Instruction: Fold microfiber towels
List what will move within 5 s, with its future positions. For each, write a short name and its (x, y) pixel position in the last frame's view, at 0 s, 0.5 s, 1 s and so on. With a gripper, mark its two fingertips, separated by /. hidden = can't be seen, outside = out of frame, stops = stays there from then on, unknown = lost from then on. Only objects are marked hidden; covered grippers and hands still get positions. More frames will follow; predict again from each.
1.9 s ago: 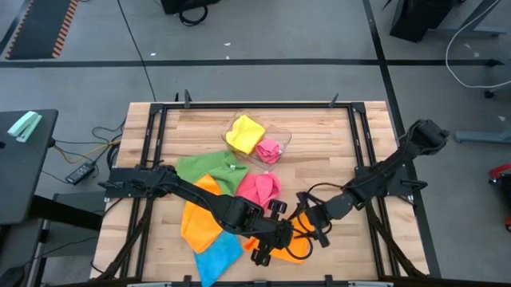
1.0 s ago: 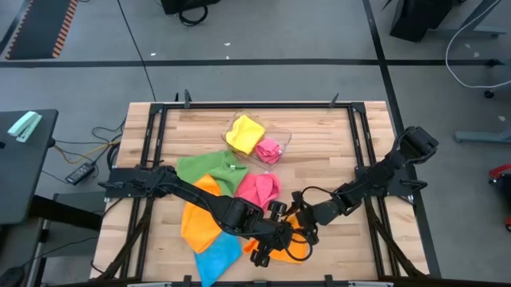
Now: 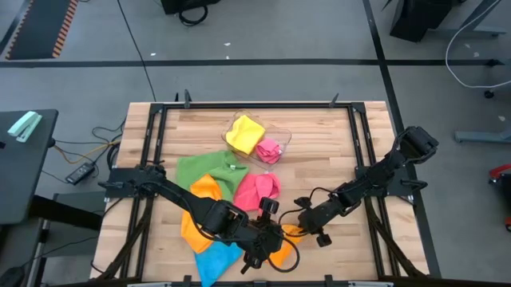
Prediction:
orange microfiber towel with white tag: (283, 242) (287, 238) (297, 238) (303, 243) (308, 250) (309, 246) (309, 240) (308, 233) stops
robot's left gripper: (281, 232)/(280, 233) (278, 225)/(277, 227) (274, 218)/(274, 219) (278, 218)/(278, 220) (281, 231)/(281, 232) (277, 213)/(277, 213) (276, 203)/(276, 204) (275, 198)/(277, 203) (279, 211)/(279, 219) (284, 235)/(281, 241) (305, 227)/(304, 231)
robot's right gripper: (299, 234)/(298, 230) (304, 229)/(304, 229) (319, 236)/(318, 236) (333, 244)/(333, 244) (344, 253)/(343, 253) (334, 230)/(334, 229) (336, 225)/(335, 221) (348, 220)/(347, 210) (343, 219)/(341, 209) (316, 226)/(314, 215) (319, 221)/(320, 210)

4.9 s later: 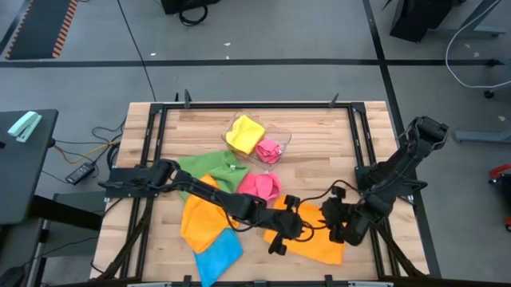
orange microfiber towel with white tag: (308, 231) (307, 231) (306, 230) (306, 230) (308, 226) (313, 216) (318, 208) (317, 209) (313, 215) stops
robot's left gripper: (305, 227)/(304, 231) (298, 249)/(298, 252) (292, 258)/(292, 261) (282, 272)/(282, 275) (284, 276)/(284, 279) (280, 284)/(280, 285) (280, 284)/outside (280, 285)/outside (280, 285)/outside (279, 285)/outside outside
robot's right gripper: (319, 220)/(319, 210) (319, 222)/(320, 211) (317, 236)/(319, 226) (315, 238)/(317, 228) (308, 232)/(310, 222) (321, 213)/(327, 206) (330, 227)/(333, 218) (335, 230)/(337, 221) (314, 242)/(315, 234) (318, 252)/(317, 243) (316, 263)/(314, 252)

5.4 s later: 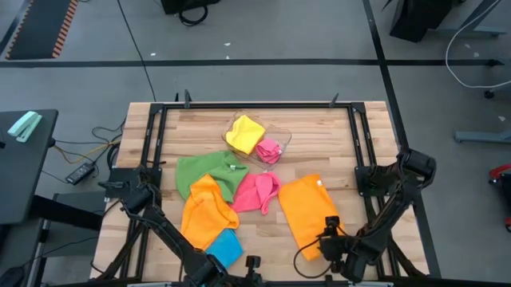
orange microfiber towel with white tag: (312, 216) (309, 217) (305, 219) (303, 220) (303, 220) (303, 220) (303, 220) (304, 222) (305, 229) stops
robot's right gripper: (318, 247)/(317, 236) (295, 249)/(295, 239) (307, 260)/(305, 249) (305, 261)/(302, 250) (304, 263)/(300, 253) (305, 259)/(303, 251) (307, 259)/(306, 257) (310, 264)/(309, 262) (309, 268)/(308, 265) (310, 269)/(307, 261) (308, 272)/(304, 262)

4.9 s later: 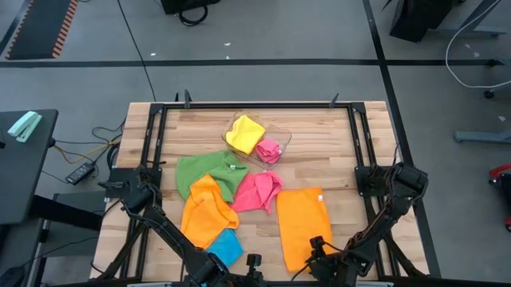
orange microfiber towel with white tag: (305, 229) (305, 229) (305, 229) (306, 233) (307, 242) (307, 238) (307, 234) (306, 230) stops
robot's right gripper: (309, 272)/(305, 261) (306, 266)/(303, 256) (307, 261)/(306, 259) (314, 277)/(314, 276) (314, 274)/(314, 274) (314, 269)/(314, 269) (304, 253)/(304, 253) (303, 241)/(303, 240) (302, 242)/(301, 237) (306, 239)/(304, 229) (313, 258)/(309, 248)

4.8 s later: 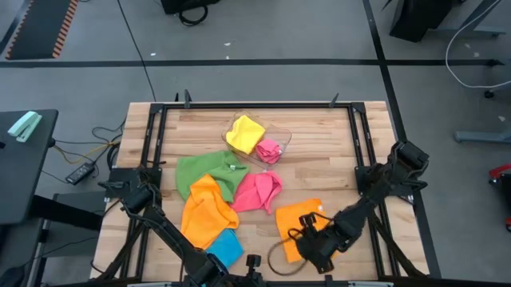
robot's right gripper: (305, 254)/(301, 242) (323, 269)/(319, 259) (326, 270)/(323, 261) (321, 242)/(320, 236) (329, 243)/(328, 236) (312, 251)/(311, 244) (313, 253)/(310, 241) (311, 261)/(307, 246) (311, 252)/(307, 238) (310, 251)/(306, 238) (308, 245)/(304, 237)

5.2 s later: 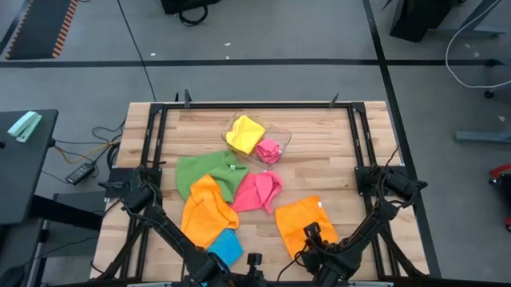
orange microfiber towel with white tag: (306, 228) (306, 229) (318, 253) (328, 264) (329, 270) (329, 276) (328, 277) (326, 276) (324, 274) stops
robot's right gripper: (308, 246)/(306, 240) (310, 248)/(309, 246) (325, 275)/(323, 273) (336, 285)/(335, 284) outside/(329, 285) outside outside outside/(322, 285) (321, 284)/(319, 281) (322, 279)/(318, 269) (320, 274)/(316, 261)

